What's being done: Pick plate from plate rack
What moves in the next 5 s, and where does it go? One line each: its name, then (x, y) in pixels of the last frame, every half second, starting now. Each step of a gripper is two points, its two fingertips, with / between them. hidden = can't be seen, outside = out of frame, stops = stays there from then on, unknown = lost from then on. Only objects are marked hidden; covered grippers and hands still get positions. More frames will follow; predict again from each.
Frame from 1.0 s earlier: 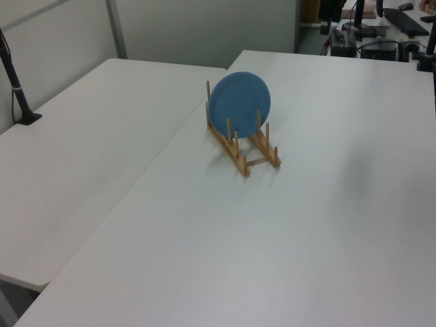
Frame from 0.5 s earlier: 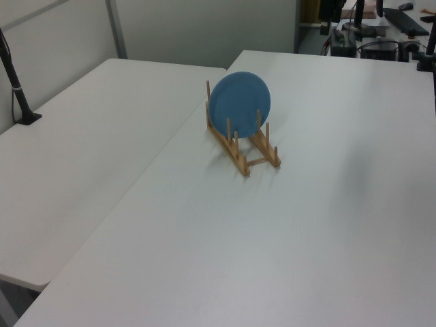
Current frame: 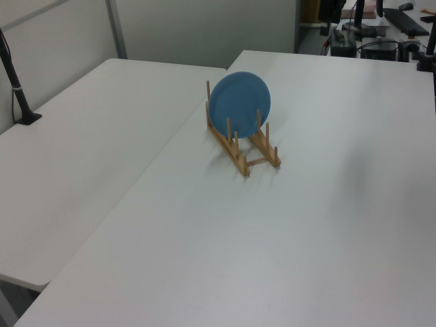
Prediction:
blue plate: (240, 105) (240, 105) (240, 105) (240, 105) (240, 105) (240, 105) (240, 105) (227, 100) (223, 88) (254, 73) (307, 90)
wooden plate rack: (242, 130) (242, 130) (242, 130) (242, 130) (242, 130) (242, 130) (242, 130) (234, 134) stops
gripper: (335, 24)/(324, 35) (335, 24)/(324, 36) (323, 33)/(317, 45) (294, 25)/(288, 38) (264, 52)/(258, 66) (252, 68)/(244, 83) (248, 69)/(242, 79) (244, 72)/(243, 74) (244, 64)/(243, 65) (273, 48)/(272, 49) (329, 64)/(329, 64)

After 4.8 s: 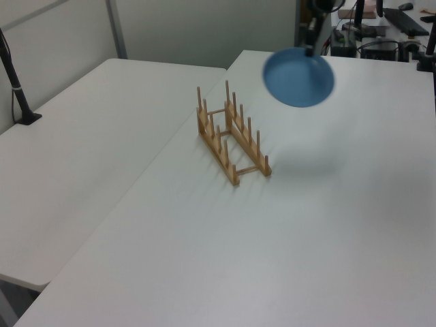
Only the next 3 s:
blue plate: (298, 77) (320, 110) (331, 134) (331, 142) stops
gripper: (309, 55)/(308, 56) (339, 86)/(339, 87) (331, 116)/(331, 117) (331, 125)/(331, 126) (326, 100)/(323, 106) (338, 45)/(326, 47) (338, 40)/(322, 46)

